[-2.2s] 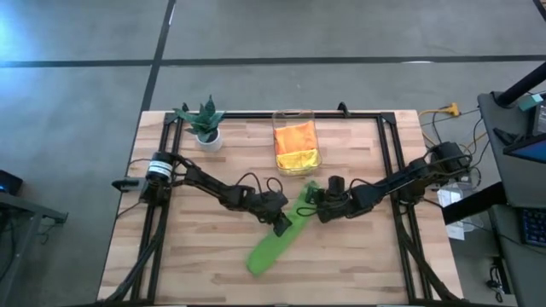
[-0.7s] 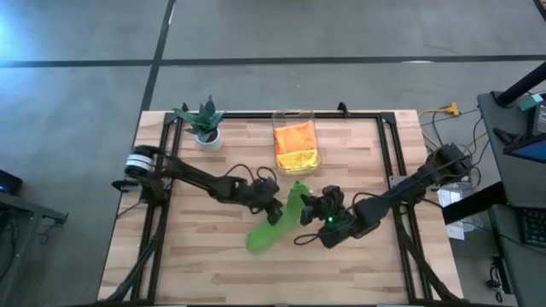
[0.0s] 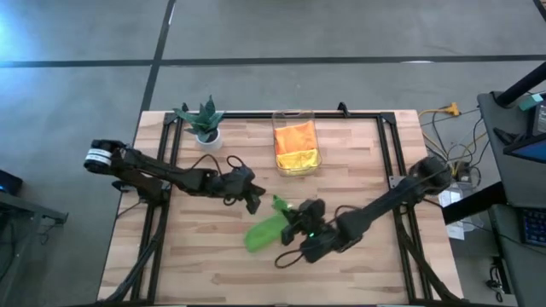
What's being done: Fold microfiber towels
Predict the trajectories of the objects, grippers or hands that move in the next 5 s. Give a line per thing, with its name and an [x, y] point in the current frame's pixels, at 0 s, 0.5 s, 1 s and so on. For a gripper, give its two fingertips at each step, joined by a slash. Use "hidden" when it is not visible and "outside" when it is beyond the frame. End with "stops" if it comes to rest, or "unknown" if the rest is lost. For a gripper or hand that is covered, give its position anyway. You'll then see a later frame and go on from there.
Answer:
green microfiber towel: [270, 227] [262, 234] [261, 235] [259, 238] [258, 240] [256, 242] stops
robot's left gripper: [266, 190]/[266, 191] [258, 191]/[258, 191] [256, 192]/[256, 192] [257, 192]/[257, 192] [257, 194]/[257, 194] [257, 194]/[257, 195] [258, 198]/[258, 198] [245, 242]/[245, 242] [253, 263]/[253, 263] [245, 261]/[245, 261] [239, 258]/[239, 258]
robot's right gripper: [284, 207]/[285, 207] [262, 228]/[262, 228] [258, 233]/[259, 233] [252, 235]/[253, 235] [248, 248]/[249, 247] [241, 256]/[246, 251] [242, 259]/[247, 253] [288, 240]/[294, 234] [277, 237]/[282, 234] [279, 232]/[283, 229] [273, 220]/[282, 215]

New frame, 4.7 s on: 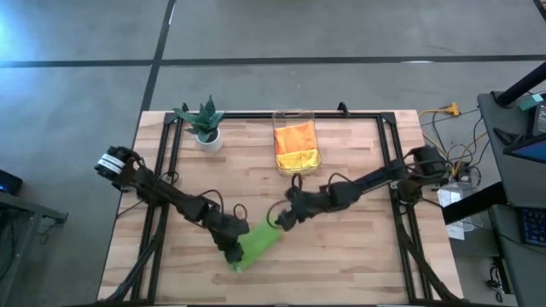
green microfiber towel: [255, 245] [255, 245] [255, 246] [256, 248] [257, 250] [260, 244] [269, 210] [277, 160] [279, 160] [284, 160] [290, 152]
robot's left gripper: [240, 260]/[240, 260] [239, 257]/[239, 257] [239, 257]/[239, 257] [239, 257]/[239, 257] [239, 256]/[239, 257] [240, 255]/[240, 256] [247, 235]/[247, 235] [241, 223]/[241, 223] [239, 224]/[239, 224] [240, 220]/[240, 220] [241, 219]/[241, 219]
robot's right gripper: [275, 223]/[282, 219] [273, 228]/[282, 222] [258, 241]/[267, 236] [263, 243]/[269, 237] [269, 241]/[272, 237] [271, 242]/[271, 241] [281, 210]/[281, 210] [277, 153]/[277, 153] [274, 151]/[274, 151] [300, 152]/[300, 152] [306, 146]/[306, 146]

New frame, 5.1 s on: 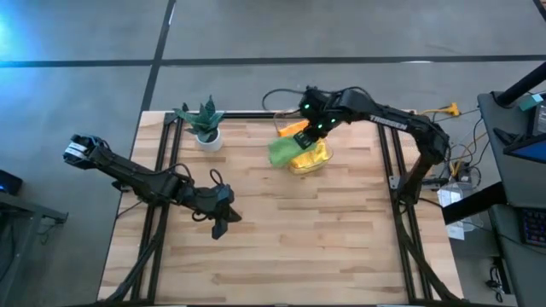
green microfiber towel: [291, 149] [300, 148] [304, 150] [305, 151] [306, 150] [306, 150] [307, 151] [307, 153] [307, 154] stops
robot's left gripper: [241, 219]/[241, 219] [242, 215]/[242, 215] [242, 216]/[242, 216] [252, 221]/[252, 221] stops
robot's right gripper: [306, 140]/[306, 140] [320, 141]/[320, 141] [323, 149]/[323, 149] [321, 149]/[321, 148] [319, 140]/[322, 136] [302, 142]/[303, 138] [290, 155]/[290, 155] [296, 166]/[296, 166] [297, 149]/[297, 149] [286, 155]/[286, 155] [288, 163]/[288, 163]

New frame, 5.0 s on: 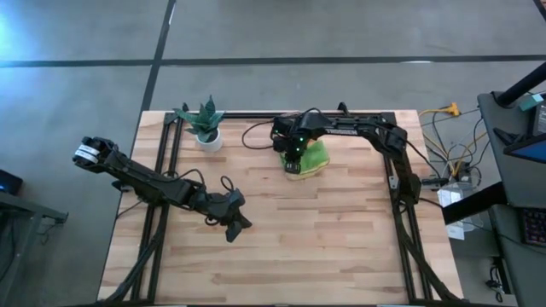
green microfiber towel: [305, 158] [305, 158] [304, 159] [302, 160] [301, 161] [301, 161] [302, 161] [304, 161] [305, 160] [305, 158] [302, 144]
clear plastic bin: [299, 146] [299, 147] [299, 147] [298, 147] [297, 147] [297, 147] [298, 147] [299, 147] [299, 147] [300, 145] [290, 138]
orange folded towel: [298, 141] [298, 141] [298, 141] [296, 141] [295, 141] [295, 141] [296, 141] [297, 140] [298, 139] [298, 137] [285, 132]
yellow folded towel: [305, 163] [305, 163] [305, 163] [302, 164] [301, 165] [301, 165] [303, 165] [305, 164] [306, 164] [307, 162] [304, 147]
robot's right gripper: [288, 163]/[288, 163] [295, 159]/[295, 159] [286, 163]/[286, 163] [287, 158]/[287, 158] [313, 158]/[313, 158] [316, 162]/[316, 162] [318, 150]/[318, 150] [317, 150]/[317, 150] [327, 150]/[327, 150] [314, 177]/[314, 177] [322, 155]/[322, 155]

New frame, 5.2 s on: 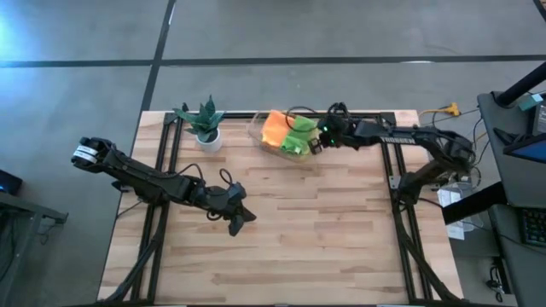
green microfiber towel: [299, 136] [296, 133] [293, 130] stops
yellow folded towel: [301, 138] [298, 135] [295, 132] stops
robot's left gripper: [256, 218]/[256, 218] [255, 220]/[255, 220] [256, 216]/[256, 216] [256, 216]/[256, 216] [266, 211]/[266, 211] [224, 133]/[224, 133] [203, 145]/[203, 145] [221, 175]/[221, 175] [223, 181]/[223, 181] stops
robot's right gripper: [321, 140]/[321, 140] [310, 125]/[310, 125] [295, 157]/[295, 157] [303, 146]/[303, 146] [280, 169]/[280, 169] [367, 128]/[367, 128] [372, 142]/[372, 142] [355, 154]/[355, 154] [346, 162]/[346, 162] [343, 168]/[343, 168] [343, 168]/[343, 168]

